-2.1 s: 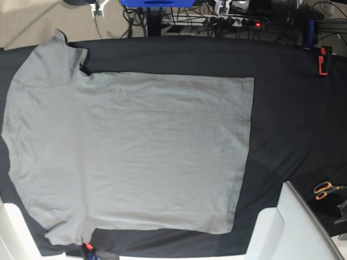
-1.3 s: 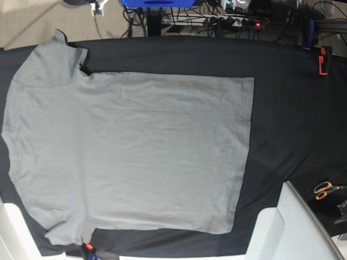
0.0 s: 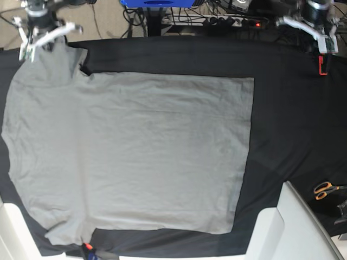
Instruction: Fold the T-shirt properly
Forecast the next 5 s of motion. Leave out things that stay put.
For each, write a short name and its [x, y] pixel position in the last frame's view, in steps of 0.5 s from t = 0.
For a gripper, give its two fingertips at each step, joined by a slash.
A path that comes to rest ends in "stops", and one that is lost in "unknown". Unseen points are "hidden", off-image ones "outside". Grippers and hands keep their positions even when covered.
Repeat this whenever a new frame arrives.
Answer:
robot's left gripper: [306, 52]/[306, 52] [295, 72]/[289, 72] [295, 72]/[289, 73] [295, 72]/[290, 73] [295, 73]/[290, 74] [295, 74]/[289, 75] [282, 79]/[270, 85] [256, 80]/[248, 84] [249, 89]/[242, 93] [232, 90]/[232, 90] [238, 101]/[237, 101]
robot's right gripper: [49, 52]/[49, 52] [50, 74]/[37, 71] [35, 66]/[25, 58] [34, 66]/[24, 57] [45, 64]/[35, 56] [48, 59]/[47, 58] [48, 58]/[48, 58] [48, 58]/[48, 58] [48, 58]/[48, 58] [55, 60]/[55, 60] [44, 74]/[44, 74]

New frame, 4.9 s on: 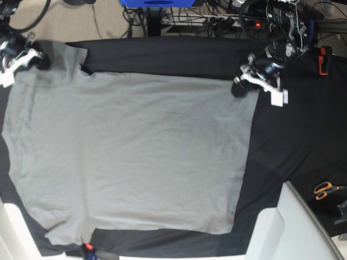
grey T-shirt: [122, 146] [122, 155] [122, 164] [122, 170] [122, 172] [122, 174] [123, 176] stops
robot's left gripper: [236, 96]/[236, 96] [238, 114]/[237, 114] [224, 136]/[224, 136] [221, 150]/[221, 150] [218, 155]/[218, 156] [223, 160]/[222, 160] [228, 159]/[228, 159] [232, 161]/[232, 162] [252, 161]/[235, 175] [266, 120]/[246, 129] [268, 102]/[249, 110]
robot's right gripper: [46, 70]/[45, 70] [36, 99]/[36, 99] [27, 128]/[27, 127] [36, 145]/[35, 145] [40, 160]/[39, 160] [37, 167]/[37, 166] [38, 169]/[38, 169] [41, 175]/[41, 174] [9, 189]/[4, 177] outside/[4, 101] [11, 141]/[12, 123]

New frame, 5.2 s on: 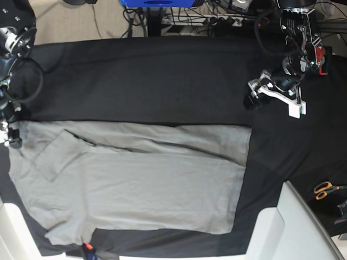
grey T-shirt: [123, 177] [123, 177] [123, 177] [123, 177] [123, 177] [123, 177] [123, 177] [123, 177] [121, 175] [123, 162] [125, 143]
robot's left gripper: [268, 100]/[248, 108] [265, 102]/[246, 111] [253, 112]/[241, 128] [249, 124]/[235, 139] [245, 140]/[231, 156] [244, 135]/[231, 151] [253, 128]/[241, 145] [242, 136]/[231, 154] [228, 141]/[228, 141] [229, 119]/[229, 119] [241, 87]/[240, 87]
robot's right gripper: [15, 145]/[15, 127] [21, 135]/[21, 135] [21, 130]/[21, 130] [21, 129]/[21, 128] [21, 129]/[21, 128] [21, 129]/[21, 128] [21, 129]/[21, 128] [21, 129]/[21, 128] [21, 127]/[21, 127] [7, 128]/[7, 127] [13, 102]/[13, 102]

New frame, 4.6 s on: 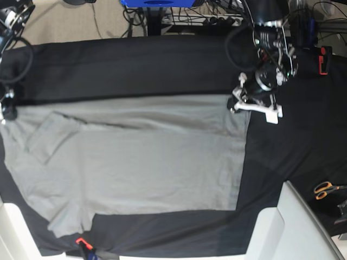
grey T-shirt: [123, 159] [125, 139] [127, 123] [129, 117] [129, 114] [130, 113] stops
robot's left gripper: [232, 112]/[232, 112] [243, 84]/[242, 84] [247, 70]/[247, 70] [251, 66]/[250, 67] [250, 60]/[250, 60] [312, 54]/[302, 65] [292, 123]/[281, 127] [290, 123]/[284, 126] [289, 115]/[283, 118] stops
robot's right gripper: [9, 122]/[9, 121] [13, 98]/[13, 97] [19, 77]/[19, 76] [17, 68]/[17, 68] [18, 71]/[16, 63] [1, 71]/outside [11, 147]/outside [20, 146]/[6, 134] [29, 149]/[13, 140] [22, 147]/[22, 146] [13, 141]/[12, 141]

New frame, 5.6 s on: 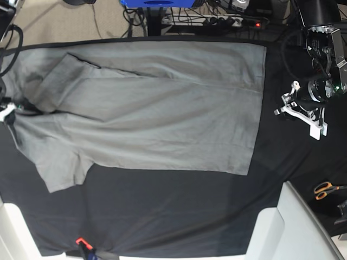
robot's left gripper: [285, 116]/[279, 118] [286, 115]/[280, 118] [287, 114]/[280, 117] [287, 114]/[280, 116] [286, 120]/[280, 123] [270, 154]/[257, 162] [254, 140]/[241, 147] [244, 140]/[243, 140] [243, 138]/[243, 139] [251, 124]/[251, 124] [260, 129]/[254, 134]
robot's right gripper: [11, 126]/[11, 126] [23, 141]/[5, 138] [41, 162]/[24, 158] [41, 155]/[24, 151] [35, 153]/[35, 153] [33, 159]/[32, 159] [32, 160]/[32, 160] [33, 155]/[32, 155] stops

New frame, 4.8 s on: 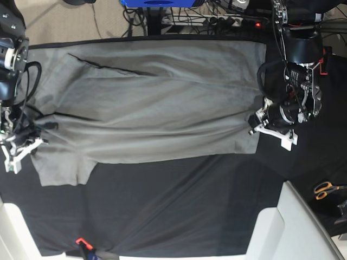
grey T-shirt: [130, 103] [129, 104] [129, 104] [129, 105] [129, 105] [130, 105] [132, 108] [133, 111] [133, 111] [132, 110] [132, 108]
robot's left gripper: [254, 123]/[253, 124] [262, 142]/[254, 148] [265, 153]/[250, 161] [254, 156]/[239, 164] [245, 153]/[240, 155] [250, 153]/[249, 154] [256, 165]/[256, 165] [259, 182]/[258, 182] [259, 183]/[259, 184] [259, 173]/[258, 174] [259, 157]/[258, 157]
robot's right gripper: [33, 154]/[33, 154] [34, 154]/[33, 154] [34, 154]/[33, 154] [34, 154]/[33, 154] [34, 154]/[33, 154] [37, 154]/[36, 154] [36, 169]/[35, 169] [33, 180]/[33, 180] [33, 186]/[32, 186] [34, 178]/[34, 178] [35, 159]/[34, 159]

